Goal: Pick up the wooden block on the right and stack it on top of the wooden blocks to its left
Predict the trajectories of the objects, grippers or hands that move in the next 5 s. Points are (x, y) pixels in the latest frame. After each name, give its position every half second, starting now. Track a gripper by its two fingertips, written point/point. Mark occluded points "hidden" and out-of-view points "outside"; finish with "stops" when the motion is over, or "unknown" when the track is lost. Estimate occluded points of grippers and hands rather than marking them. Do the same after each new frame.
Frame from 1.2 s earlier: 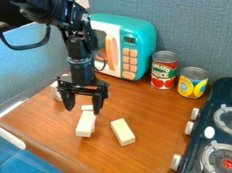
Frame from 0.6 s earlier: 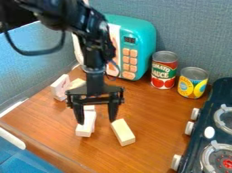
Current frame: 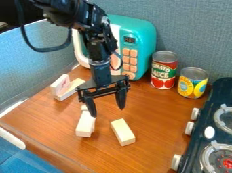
light wooden block: (123, 132) (123, 132) (123, 132) (123, 132) (123, 132) (122, 133) (121, 134) (114, 125) (100, 116) (83, 118) (80, 117)
light wooden block: (86, 124) (86, 124) (86, 124) (86, 124) (86, 124) (86, 124) (86, 124) (86, 124) (85, 124) (83, 123) (80, 122)
black robot gripper: (94, 117)/(122, 109) (102, 122)/(125, 111) (105, 127)/(127, 113) (108, 130)/(130, 118) (112, 135)/(133, 125) (111, 137)/(131, 129) (110, 138)/(129, 132) (105, 128)/(123, 125) (92, 117)/(110, 119) (77, 117)/(95, 121) (73, 115)/(94, 118)

